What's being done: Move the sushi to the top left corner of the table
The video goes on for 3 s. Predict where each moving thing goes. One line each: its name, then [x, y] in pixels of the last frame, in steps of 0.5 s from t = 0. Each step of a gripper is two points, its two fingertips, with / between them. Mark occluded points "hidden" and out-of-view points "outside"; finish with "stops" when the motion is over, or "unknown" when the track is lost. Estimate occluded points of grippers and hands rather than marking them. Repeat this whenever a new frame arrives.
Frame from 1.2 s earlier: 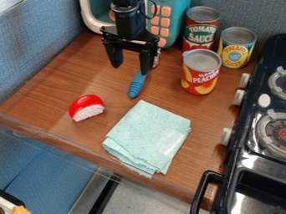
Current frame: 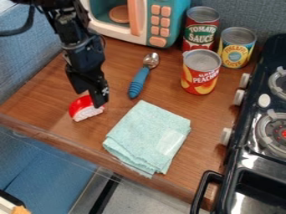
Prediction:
red and white toy sushi: [87, 108] [81, 95] [76, 82] [76, 64] [81, 60] [86, 61] [89, 61]
black robot gripper: [80, 93]/[98, 107] [74, 85]/[93, 97] [68, 76]/[89, 86] [69, 63]/[88, 70] [72, 56]/[93, 62] [75, 51]/[98, 57] [77, 48]/[101, 54]

